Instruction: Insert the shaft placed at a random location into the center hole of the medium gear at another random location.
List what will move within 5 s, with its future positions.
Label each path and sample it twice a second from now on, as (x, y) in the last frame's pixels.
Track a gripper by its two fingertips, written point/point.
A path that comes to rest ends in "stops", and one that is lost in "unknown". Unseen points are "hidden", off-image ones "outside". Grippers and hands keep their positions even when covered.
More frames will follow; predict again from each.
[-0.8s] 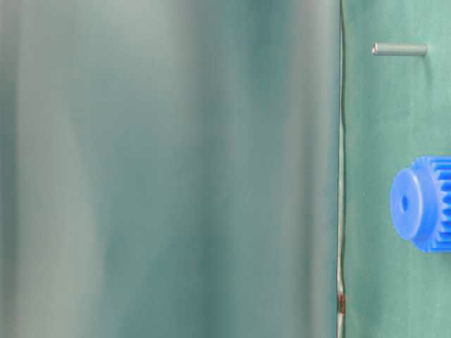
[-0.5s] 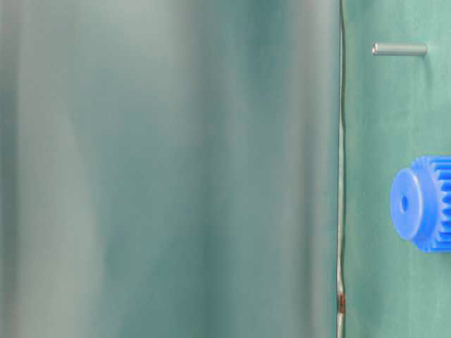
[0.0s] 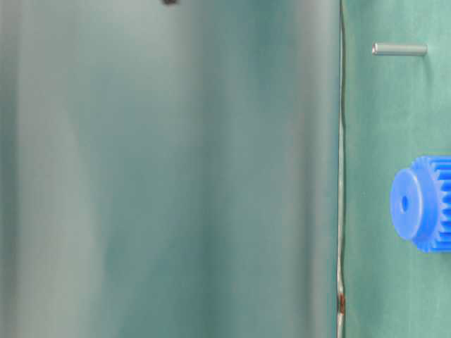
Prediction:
metal shaft: (400, 49) (400, 49) (400, 49) (400, 49) (400, 49) (372, 55) (329, 64) (328, 88) (332, 152) (338, 205) (369, 207)
black robot gripper: (171, 4)/(166, 2) (296, 39)/(285, 38) (336, 50)/(322, 45) (376, 60)/(359, 53) (381, 61)/(370, 56) (351, 66)/(348, 63) (308, 75)/(306, 72) (305, 99)/(303, 96) (308, 164)/(306, 159) (313, 218)/(311, 213) (343, 222)/(340, 217)

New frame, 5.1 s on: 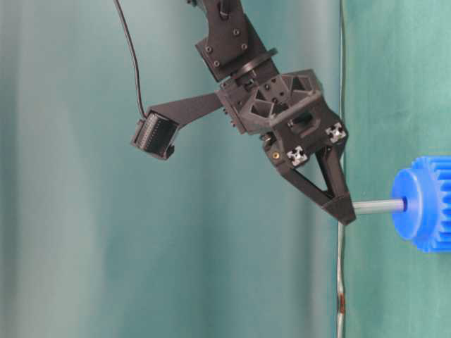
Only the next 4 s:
metal shaft: (375, 207) (367, 209) (371, 209) (374, 208) (378, 208) (390, 206) (402, 205) (413, 204) (422, 202)
black robot gripper: (349, 223)/(346, 218) (340, 223)/(338, 218) (344, 223)/(341, 218) (347, 223)/(345, 219) (351, 224)/(348, 219) (364, 221)/(361, 216) (377, 219)/(373, 214) (389, 217)/(385, 212) (398, 216)/(394, 211)

